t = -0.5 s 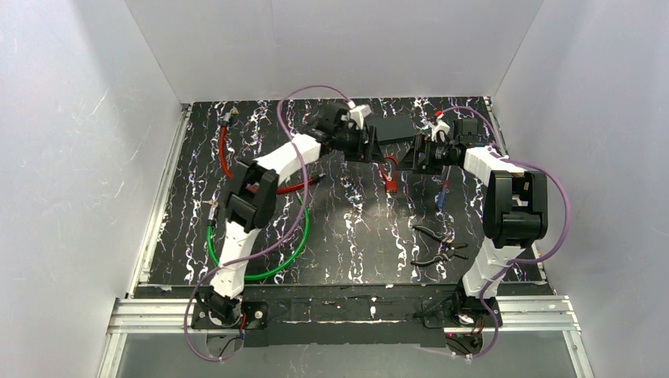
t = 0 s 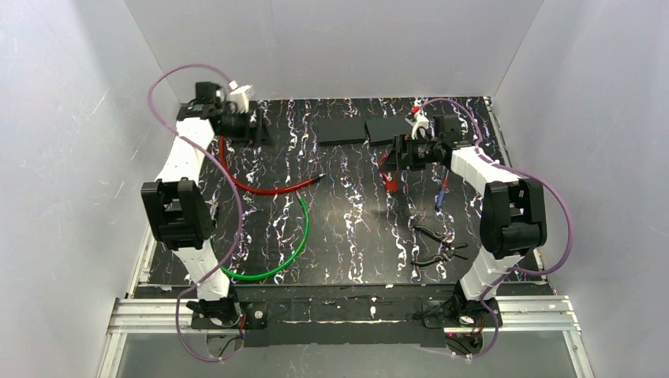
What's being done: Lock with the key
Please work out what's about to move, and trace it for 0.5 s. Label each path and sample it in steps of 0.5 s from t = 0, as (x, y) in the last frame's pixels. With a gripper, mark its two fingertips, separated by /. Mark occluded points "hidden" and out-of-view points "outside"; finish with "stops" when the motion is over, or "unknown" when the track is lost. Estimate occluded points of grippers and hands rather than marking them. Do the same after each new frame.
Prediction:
left gripper: (272, 145)/(274, 141) (229, 168)/(236, 165)

